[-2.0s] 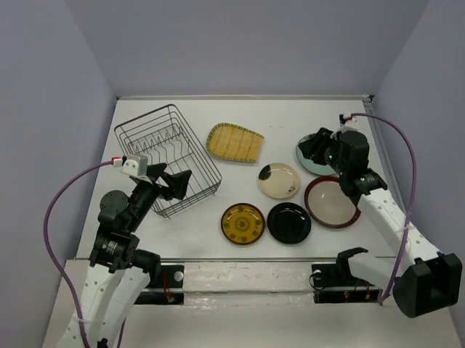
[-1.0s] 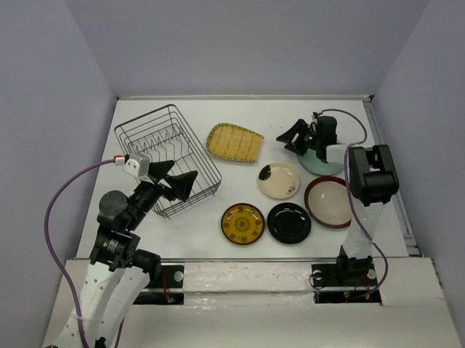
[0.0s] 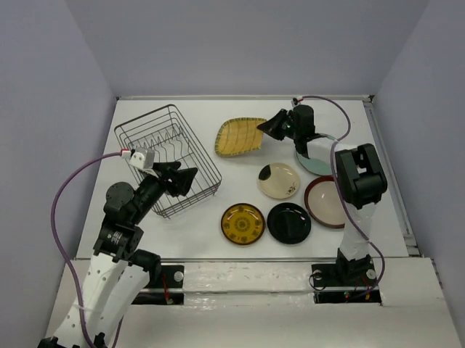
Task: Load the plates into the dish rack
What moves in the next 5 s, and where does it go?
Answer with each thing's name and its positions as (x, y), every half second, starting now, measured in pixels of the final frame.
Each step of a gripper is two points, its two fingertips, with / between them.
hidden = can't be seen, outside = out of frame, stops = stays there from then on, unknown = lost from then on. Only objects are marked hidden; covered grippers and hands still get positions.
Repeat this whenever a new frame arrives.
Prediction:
yellow woven bamboo plate: (240, 137) (258, 118) (259, 131) (255, 135) (245, 137) (240, 153) (242, 184) (240, 184) (215, 142) (190, 115) (188, 102)
robot's left gripper: (181, 162)/(197, 167) (209, 152)/(223, 151) (223, 153)/(237, 147) (229, 140)/(232, 139) (219, 137)/(220, 137) (214, 145)/(216, 146) (224, 165)/(225, 166) (215, 155)/(229, 165) (140, 150)/(169, 151) (147, 164)/(174, 164) (141, 162)/(168, 161)
robot's right gripper: (258, 127)/(259, 127) (284, 115)/(284, 116) (287, 124)/(287, 124) (283, 131)/(283, 131) (270, 156)/(278, 157) (271, 167)/(280, 156) (250, 165)/(255, 152) (247, 162)/(247, 161) (232, 121)/(233, 120) (208, 101)/(209, 101) (197, 94)/(199, 93)

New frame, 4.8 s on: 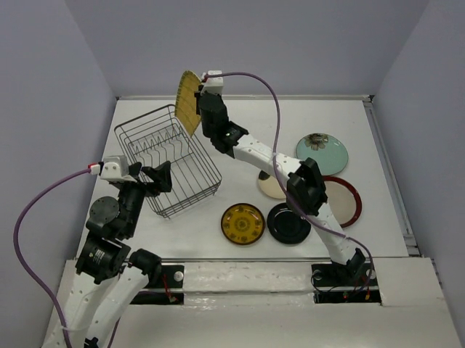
yellow woven bamboo plate: (189, 102) (185, 102) (182, 105) (178, 110) (175, 114) (177, 120) (174, 125) (175, 128) stops
robot's left gripper: (141, 162)/(168, 161) (141, 161)/(168, 160) (140, 161)/(168, 160) (140, 161)/(167, 160) (139, 162)/(167, 160) (139, 162)/(167, 160) (139, 162)/(167, 160) (139, 162)/(167, 160) (139, 162)/(166, 160) (159, 162)/(185, 166) (168, 162)/(192, 167)
robot's right gripper: (204, 92)/(206, 92) (192, 96)/(194, 95) (195, 97)/(197, 97) (188, 102)/(190, 102) (186, 106)/(187, 106) (187, 114)/(188, 114) (185, 117)/(189, 117) (182, 128)/(190, 127) (185, 128)/(206, 124) (277, 165)/(281, 166) (340, 159)/(347, 168)

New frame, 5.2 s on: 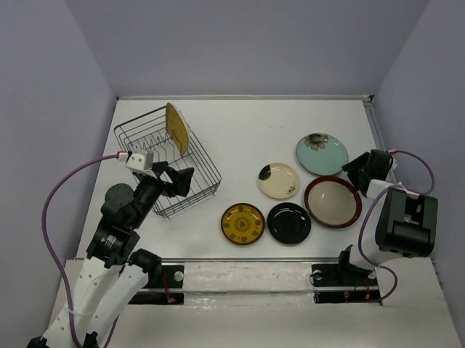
light blue flower plate: (322, 154) (324, 151) (323, 141) (284, 111) (222, 112) (190, 111) (179, 110) (173, 119) (171, 124) (171, 133) (171, 134)
robot's left gripper: (168, 162)/(193, 167) (169, 162)/(193, 168) (168, 162)/(193, 167) (158, 160)/(183, 161) (146, 161)/(172, 159) (132, 160)/(159, 156) (128, 161)/(155, 157) (123, 162)/(150, 157) (119, 164)/(145, 158) stops
robot's right gripper: (342, 165)/(349, 175) (338, 160)/(339, 162) (347, 150)/(347, 151) (304, 109)/(304, 109) (243, 104)/(244, 104) (211, 89)/(211, 89) (194, 92)/(194, 92) (178, 109)/(178, 108) (177, 112)/(177, 112) (176, 122)/(177, 122) (172, 128)/(181, 124)

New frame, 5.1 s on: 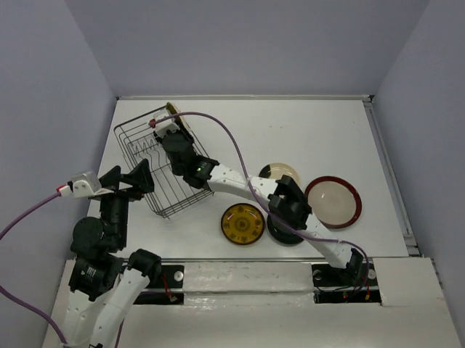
red-rimmed beige plate: (333, 202) (333, 202) (333, 202) (333, 202) (331, 199) (329, 189) (335, 182) (333, 166) (294, 154) (247, 157) (240, 167)
robot's left gripper: (118, 165)/(145, 158) (141, 161)/(167, 159) (157, 161)/(182, 165) (158, 166)/(183, 173) (153, 167)/(178, 173) (153, 167)/(178, 173) (157, 166)/(182, 172) (187, 168)/(209, 177) (195, 168)/(215, 173) (210, 169)/(226, 167) (217, 162)/(220, 162)
robot's right gripper: (172, 128)/(182, 124) (255, 136)/(268, 134) (339, 176)/(353, 192) (351, 200)/(360, 221) (340, 209)/(345, 225) (344, 204)/(345, 208) (354, 198)/(354, 199) (358, 177)/(358, 177) (310, 149)/(310, 149) (273, 150)/(273, 150) (267, 160)/(267, 160)

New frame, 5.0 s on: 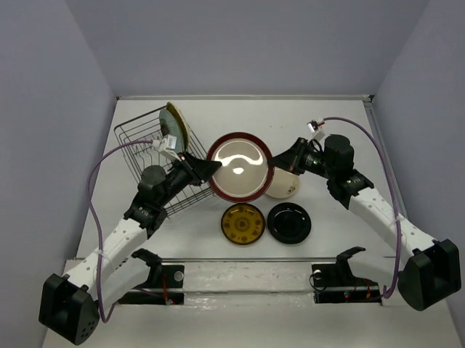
red-rimmed beige plate: (240, 167) (243, 177) (243, 185) (242, 186) (210, 163) (172, 137) (161, 126) (162, 129) (162, 140) (167, 137) (169, 136)
robot's left gripper: (217, 162)/(220, 162) (219, 166)/(222, 166) (224, 171)/(226, 172) (221, 170)/(223, 171) (154, 142)/(178, 144) (115, 154)/(143, 148) (113, 158)/(140, 151) (113, 158)/(141, 152) (113, 158)/(141, 151) (128, 154)/(156, 149) (160, 156)/(185, 158)
robot's right gripper: (267, 160)/(267, 160) (263, 165)/(268, 165) (261, 174)/(265, 170) (259, 175)/(260, 174) (235, 157)/(236, 156) (178, 120)/(183, 119) (170, 117)/(174, 116) (170, 120)/(174, 118) (166, 136)/(171, 135) (170, 137)/(192, 128) (297, 171)/(308, 176)

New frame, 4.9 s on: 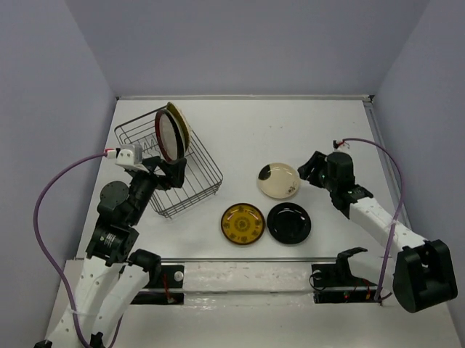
cream plate with dark patch: (279, 181) (279, 181) (265, 162) (218, 133) (165, 132) (156, 138) (154, 147) (157, 154) (160, 148) (153, 141) (158, 138)
robot's left gripper: (160, 156)/(185, 158) (161, 156)/(186, 158) (160, 155)/(185, 158) (111, 162)/(135, 147) (87, 181)/(103, 157) (87, 181)/(104, 158) (91, 178)/(109, 156) (95, 175)/(114, 154) (98, 171)/(119, 152) stops
robot's right gripper: (296, 168)/(307, 173) (293, 184)/(299, 187) (299, 171)/(299, 171) (239, 116)/(239, 116) (175, 124)/(175, 124) (173, 130)/(173, 130) (169, 138)/(169, 137) (161, 170)/(168, 166) (166, 147)/(167, 146) (159, 139)/(161, 138) (163, 135)/(165, 135)

